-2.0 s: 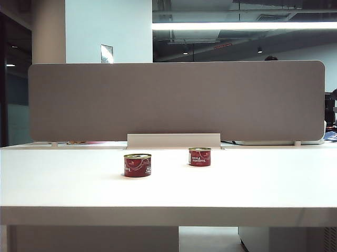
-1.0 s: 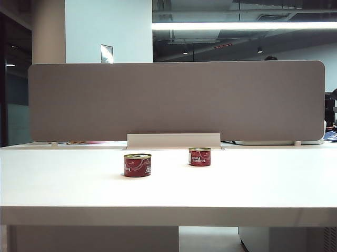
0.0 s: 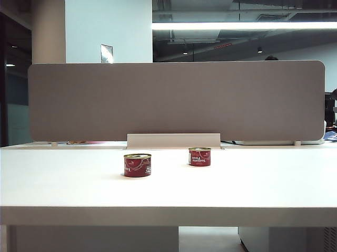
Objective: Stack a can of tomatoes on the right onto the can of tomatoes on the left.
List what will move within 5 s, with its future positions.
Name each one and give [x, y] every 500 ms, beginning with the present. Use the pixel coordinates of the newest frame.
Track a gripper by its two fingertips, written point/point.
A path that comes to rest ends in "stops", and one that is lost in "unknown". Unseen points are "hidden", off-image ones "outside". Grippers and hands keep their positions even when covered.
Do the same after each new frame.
red tomato paste can: [200, 157] [200, 157] [200, 157] [200, 157] [200, 157] [200, 157] [200, 157] [200, 157] [200, 157] [200, 157] [198, 148]
robot's right gripper: outside [311, 44]/[312, 44] [236, 83]/[245, 85] [203, 101]/[231, 106] [185, 139]/[214, 141] [189, 145]/[218, 145] [188, 152]/[217, 152] [186, 157]/[215, 159] [185, 156]/[215, 158] [190, 159]/[212, 160] [192, 156]/[209, 157]

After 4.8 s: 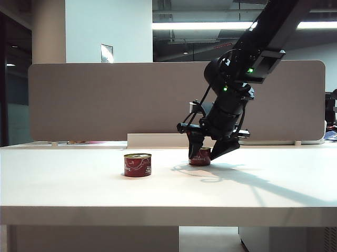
red tomato paste can: [200, 156] [197, 139] [189, 123] [166, 114] [127, 123] [132, 137] [136, 143] [136, 145] [139, 145] [142, 142] [144, 140]
robot's right gripper: [191, 158]/[210, 158] [192, 153]/[209, 153] [185, 118]/[200, 121] [163, 116]/[178, 120] [118, 125]/[134, 126] [127, 137]/[142, 137] [130, 146]/[146, 146] [131, 148]/[146, 147] [131, 148]/[147, 147] [136, 144]/[152, 143] [138, 143]/[153, 142]

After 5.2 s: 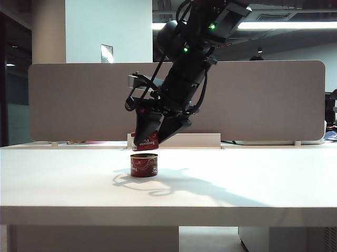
red tomato paste can: [145, 141] [145, 144] [145, 144] [145, 145] [146, 145] [148, 146] [152, 144] [154, 146] stops
red tomato paste can: [144, 165] [144, 165] [144, 165] [145, 166] [147, 166] [150, 166] [153, 167] stops
robot's right gripper: [139, 143]/[154, 142] [139, 145]/[155, 145] [139, 147]/[154, 146] [140, 148]/[155, 147] [140, 149]/[157, 149] [140, 150]/[158, 149] [144, 147]/[163, 146] [143, 146]/[166, 145] [143, 132]/[166, 132] [149, 102]/[169, 103] [204, 55]/[204, 55]

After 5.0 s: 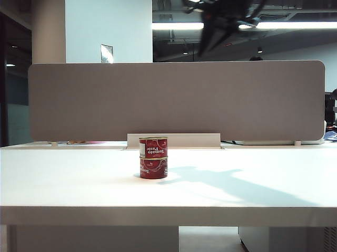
robot's right gripper: [199, 56]/[199, 56] [261, 49]/[261, 49] [314, 46]/[314, 46] outside outside outside outside stops

